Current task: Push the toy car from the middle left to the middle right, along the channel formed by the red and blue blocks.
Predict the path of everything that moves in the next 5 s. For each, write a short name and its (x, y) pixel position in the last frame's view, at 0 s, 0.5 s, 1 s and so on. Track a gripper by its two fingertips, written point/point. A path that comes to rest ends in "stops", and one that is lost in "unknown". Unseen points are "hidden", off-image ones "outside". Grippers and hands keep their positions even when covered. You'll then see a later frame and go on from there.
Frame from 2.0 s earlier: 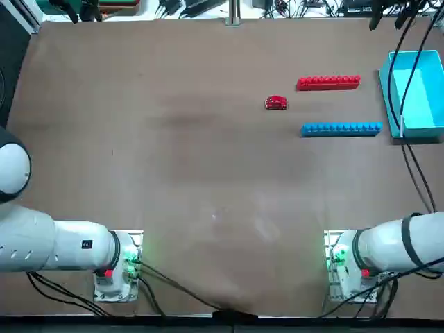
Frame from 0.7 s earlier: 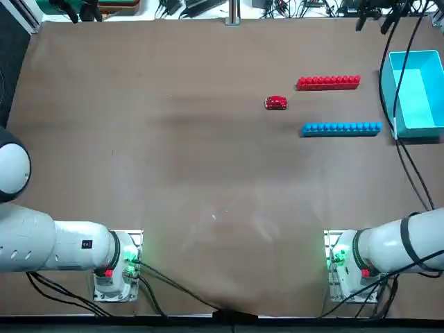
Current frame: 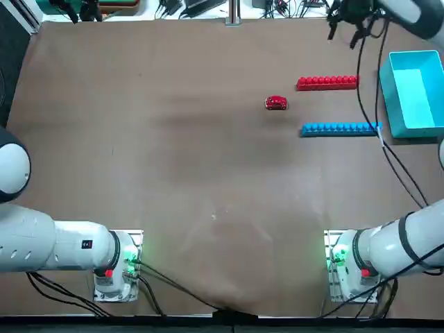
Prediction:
red toy car: (276, 103) (276, 103) (276, 103) (276, 103) (276, 103) (276, 103) (276, 103) (276, 103) (274, 103) (271, 103) (266, 103)
right gripper: (330, 40)/(352, 48) (303, 53)/(320, 66) (297, 62)/(309, 77) (291, 72)/(298, 88) (287, 79)/(292, 95) (285, 85)/(288, 101) (282, 91)/(284, 107) (281, 96)/(282, 108) (280, 97)/(280, 108) (276, 97)/(277, 108) (272, 97)/(273, 108)

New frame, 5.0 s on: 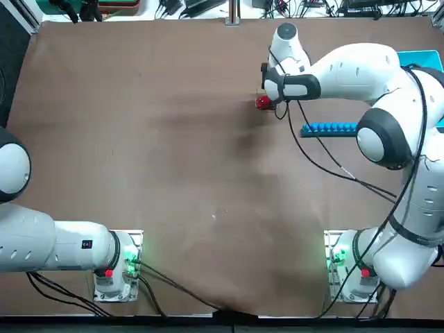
red toy car: (266, 103) (260, 103) (254, 104) (249, 105) (247, 105) (260, 105) (306, 105) (362, 106) (370, 107) stops
right gripper: (272, 97)/(273, 108) (266, 98)/(266, 109) (259, 99)/(260, 110) (255, 99)/(255, 110) (251, 99)/(251, 111) (251, 92)/(251, 109) (256, 74)/(258, 92) (278, 54)/(284, 73) (311, 32)/(326, 48) (342, 16)/(362, 28) (357, 8)/(376, 19)

